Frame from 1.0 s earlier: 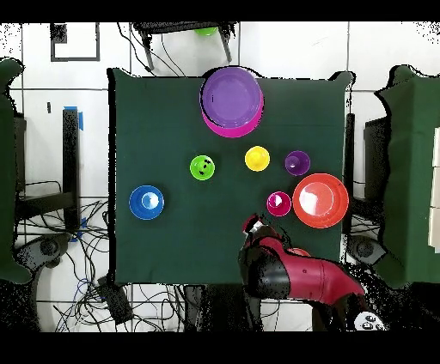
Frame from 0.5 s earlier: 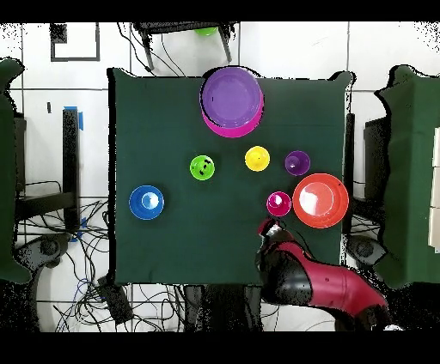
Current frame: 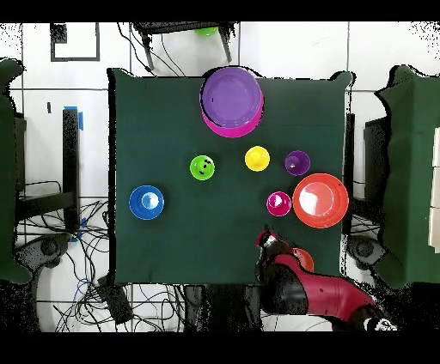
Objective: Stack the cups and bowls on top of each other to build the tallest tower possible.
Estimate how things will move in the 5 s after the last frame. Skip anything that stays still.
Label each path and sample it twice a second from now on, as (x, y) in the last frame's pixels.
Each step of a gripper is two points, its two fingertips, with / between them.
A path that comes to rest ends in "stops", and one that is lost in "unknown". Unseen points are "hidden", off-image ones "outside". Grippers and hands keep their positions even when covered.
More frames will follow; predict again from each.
gripper: (271, 225)/(281, 233) (258, 238)/(268, 245) (260, 251)/(270, 258) (276, 251)/(286, 259) (286, 249)/(296, 257) (276, 254)/(285, 262) (269, 255)/(278, 263) (273, 257)/(282, 265) stops

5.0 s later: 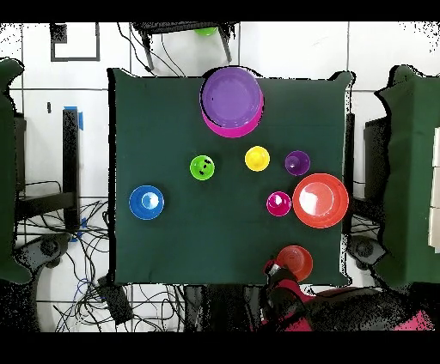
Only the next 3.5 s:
small red bowl: (294, 263) (294, 263) (297, 264) (304, 263) (311, 258) (320, 248) (322, 234) (308, 217)
gripper: (275, 256)/(284, 263) (274, 256)/(284, 263) (281, 257)/(282, 258) (287, 255)/(287, 255) (298, 248)/(298, 248) (309, 235)/(309, 235) (312, 220)/(312, 220) (293, 199)/(293, 199)

